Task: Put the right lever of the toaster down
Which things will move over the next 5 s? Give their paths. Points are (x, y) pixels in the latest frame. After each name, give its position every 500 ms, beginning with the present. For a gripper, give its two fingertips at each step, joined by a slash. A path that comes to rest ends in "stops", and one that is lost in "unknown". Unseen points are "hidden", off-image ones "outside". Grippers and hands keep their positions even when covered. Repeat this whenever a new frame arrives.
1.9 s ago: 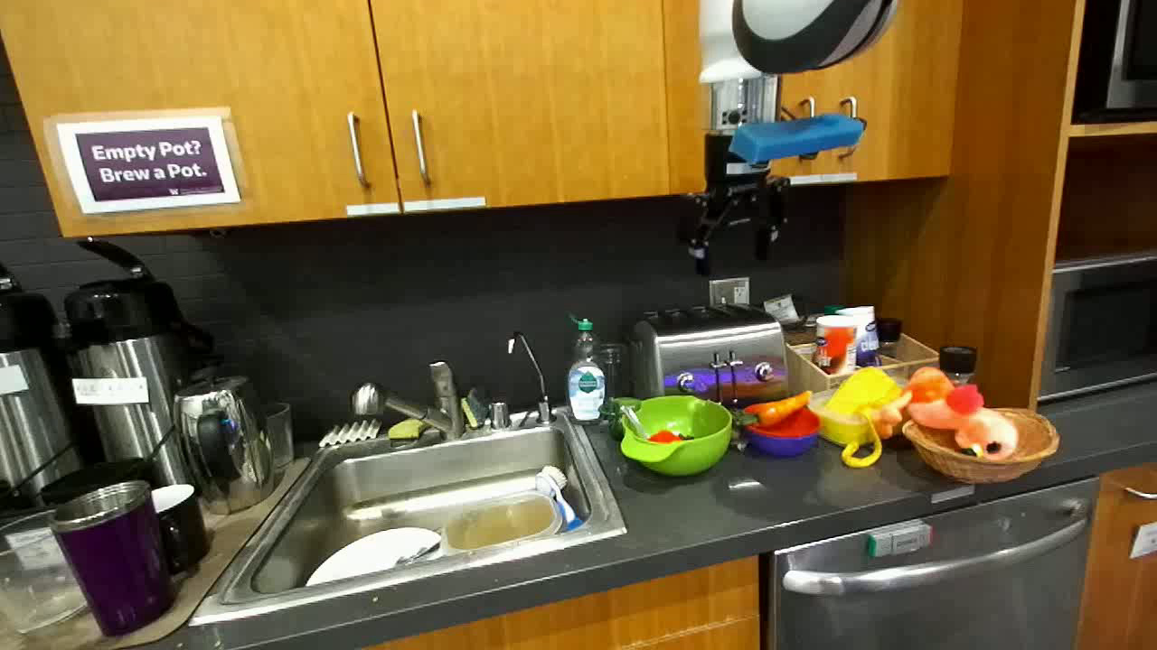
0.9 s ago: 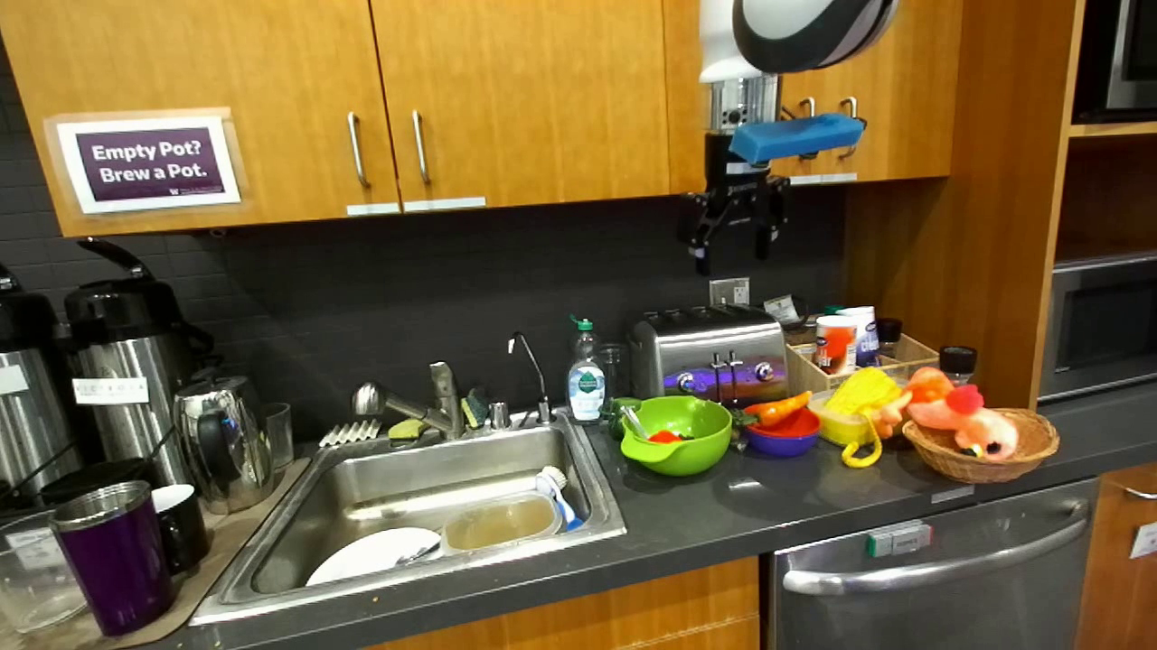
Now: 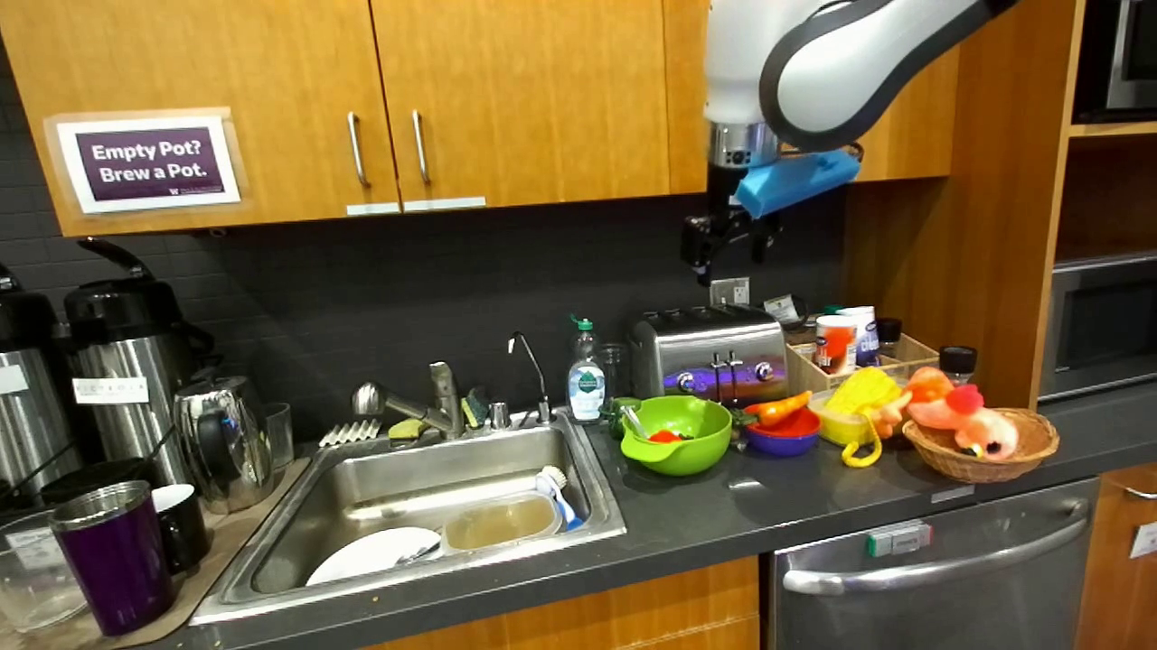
gripper: (755, 263)/(706, 284) (765, 266)/(713, 281) (778, 276)/(725, 286) (779, 279)/(726, 288) (777, 278)/(725, 288) (765, 277)/(716, 286) (750, 259)/(703, 269) (743, 254)/(697, 264) (743, 254)/(697, 264) (751, 265)/(706, 272) (761, 277)/(716, 280)

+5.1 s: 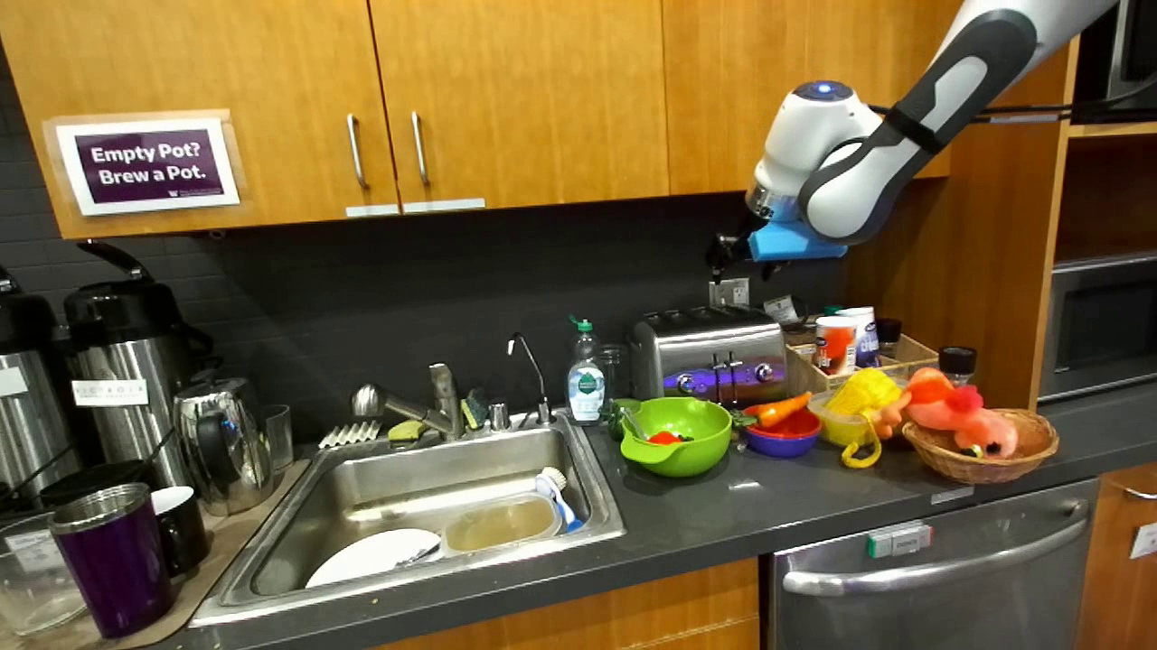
gripper: (763, 278)/(718, 281) (790, 290)/(745, 291) (802, 292)/(758, 294) (802, 292)/(758, 294) (803, 294)/(758, 295) (796, 301)/(753, 299) (781, 319)/(739, 315) (775, 328)/(734, 323) (763, 317)/(737, 314) (746, 321)/(744, 321) (737, 322)/(737, 322)

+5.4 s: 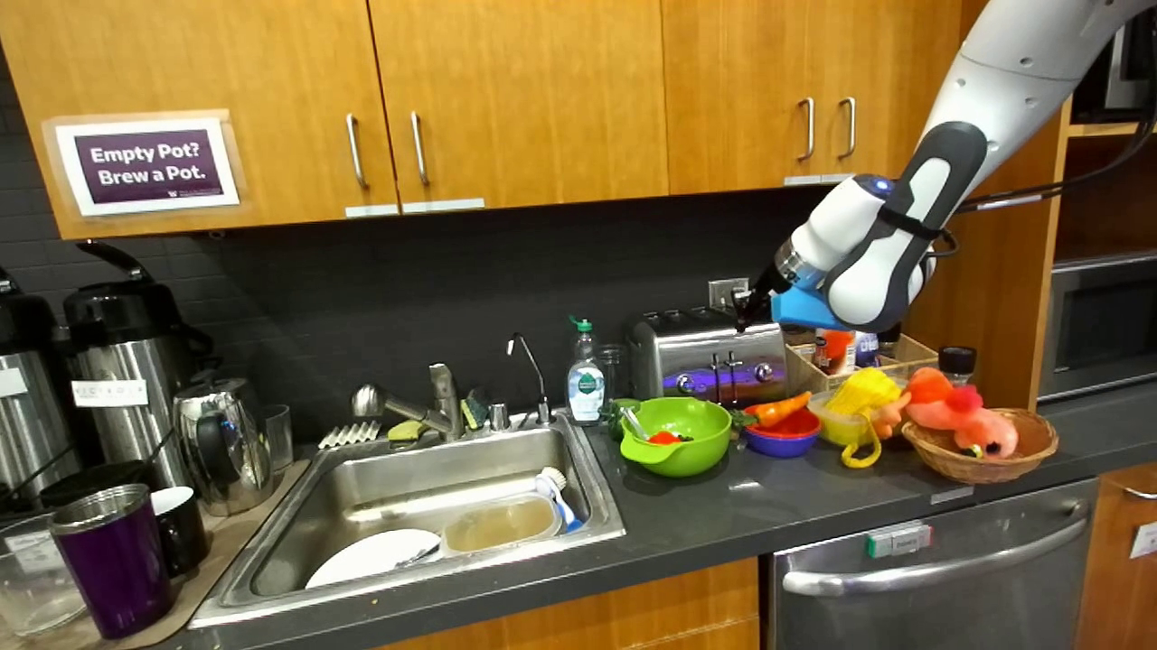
gripper: (739, 328)/(738, 328) (741, 338)/(741, 338) (737, 342)/(737, 342) (735, 349)/(735, 349) (735, 353)/(735, 353) (735, 353)/(735, 353) (736, 354)/(736, 354) (736, 356)/(734, 356) (740, 357)/(729, 354) (745, 354)/(726, 349) (747, 342)/(712, 333)

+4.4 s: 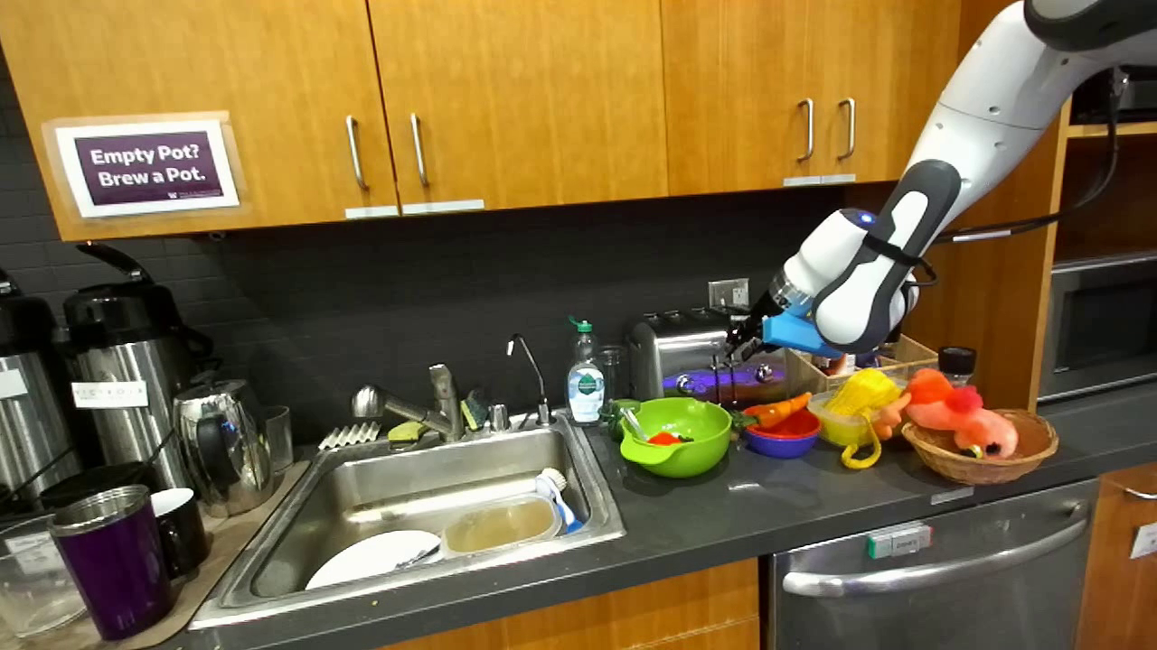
gripper: (743, 356)/(728, 352) (747, 342)/(714, 334) (747, 343)/(721, 336) (740, 343)/(737, 342) (718, 355)/(718, 355) (718, 356)/(718, 356) (720, 355)/(720, 355) (722, 356)/(722, 355) (726, 356)/(726, 356) stops

